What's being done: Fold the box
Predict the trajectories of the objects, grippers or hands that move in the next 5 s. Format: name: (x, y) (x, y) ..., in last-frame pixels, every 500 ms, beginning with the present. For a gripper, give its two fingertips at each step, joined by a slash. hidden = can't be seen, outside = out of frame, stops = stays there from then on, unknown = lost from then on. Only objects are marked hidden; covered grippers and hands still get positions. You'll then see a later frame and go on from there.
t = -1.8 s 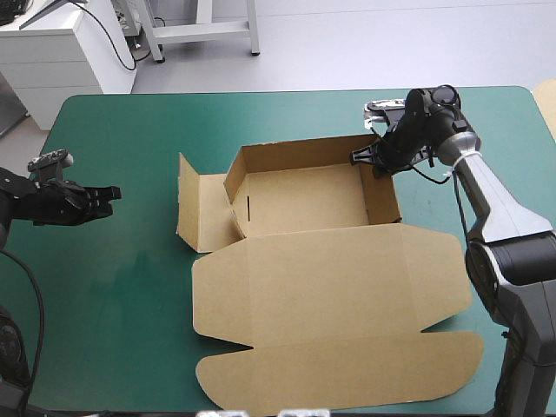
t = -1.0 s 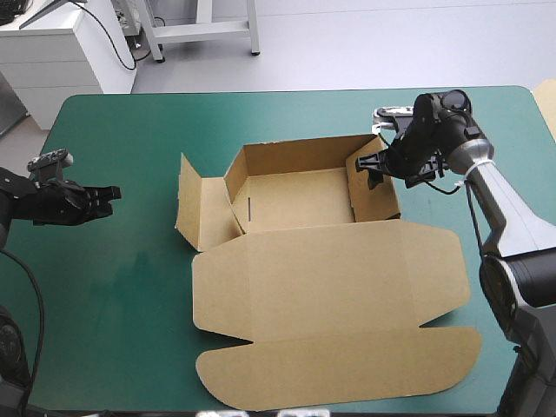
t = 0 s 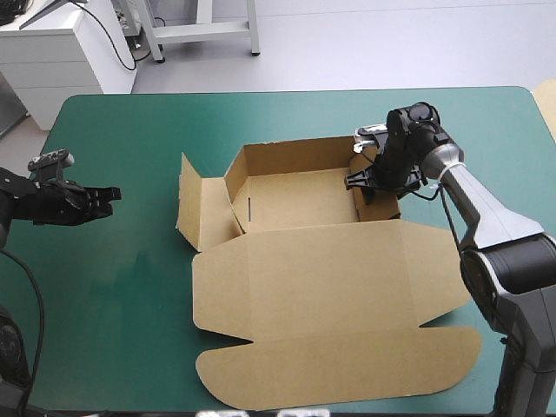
brown cardboard box: (323, 274) (327, 258) (327, 239) (324, 222) (345, 232) (357, 232) (367, 233) (363, 229) (358, 226) (354, 230) (352, 232)
left gripper: (119, 194)/(111, 210) (120, 192)/(113, 209) (121, 191)/(114, 207) (148, 189)/(144, 201) (207, 184)/(206, 190) (223, 171)/(223, 178) (239, 159)/(239, 166) (251, 153)/(251, 160) (263, 148)/(262, 154) (256, 151)/(256, 157) (249, 155)/(248, 161)
right gripper: (367, 202)/(399, 198) (384, 182)/(403, 180) (406, 161)/(414, 161) (429, 149)/(437, 149) (421, 151)/(429, 150) (423, 152)/(431, 151) (425, 152)/(433, 151) (417, 151)/(424, 150) (408, 149)/(415, 149) (401, 152)/(409, 151) (397, 154)/(405, 152)

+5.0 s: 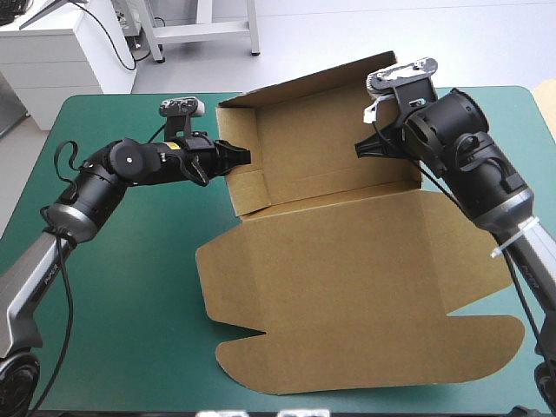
brown cardboard box: (353, 232) (332, 252) (315, 273) (320, 288) (322, 289) (317, 282) stops
left gripper: (249, 155)/(248, 161) (234, 175)/(229, 178) (223, 195)/(214, 197) (233, 216)/(220, 217) (231, 209)/(207, 210) (195, 171)/(167, 170) (149, 184)/(123, 178) (129, 242)/(114, 239) (135, 291)/(128, 291) (138, 305)/(131, 304) (136, 310)/(129, 308)
right gripper: (397, 154)/(405, 152) (383, 168)/(391, 167) (372, 185)/(380, 184) (375, 209)/(385, 207) (371, 202)/(394, 199) (360, 162)/(401, 156) (356, 163)/(397, 157) (354, 163)/(395, 157) (352, 173)/(393, 166) (352, 184)/(384, 178) (351, 193)/(371, 189)

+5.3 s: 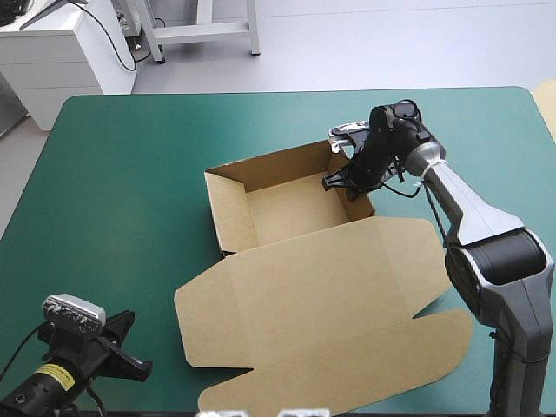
brown cardboard box: (315, 281) (341, 275) (449, 234) (500, 230) stops
left gripper: (135, 313)/(128, 311) (132, 312)/(125, 310) (129, 311)/(122, 309) (93, 308)/(86, 307) (93, 308)/(86, 307) (93, 308)/(86, 307) (93, 307)/(86, 307) (91, 302)/(84, 301) (80, 307)/(73, 306) stops
right gripper: (351, 199)/(364, 195) (373, 187)/(381, 184) (519, 162)/(527, 162) (554, 178)/(554, 180) (554, 164)/(554, 170) (548, 142)/(554, 145) (461, 201)/(490, 201) (461, 253)/(471, 251) (466, 266)/(473, 265) (472, 293)/(479, 291) (471, 307)/(478, 305)

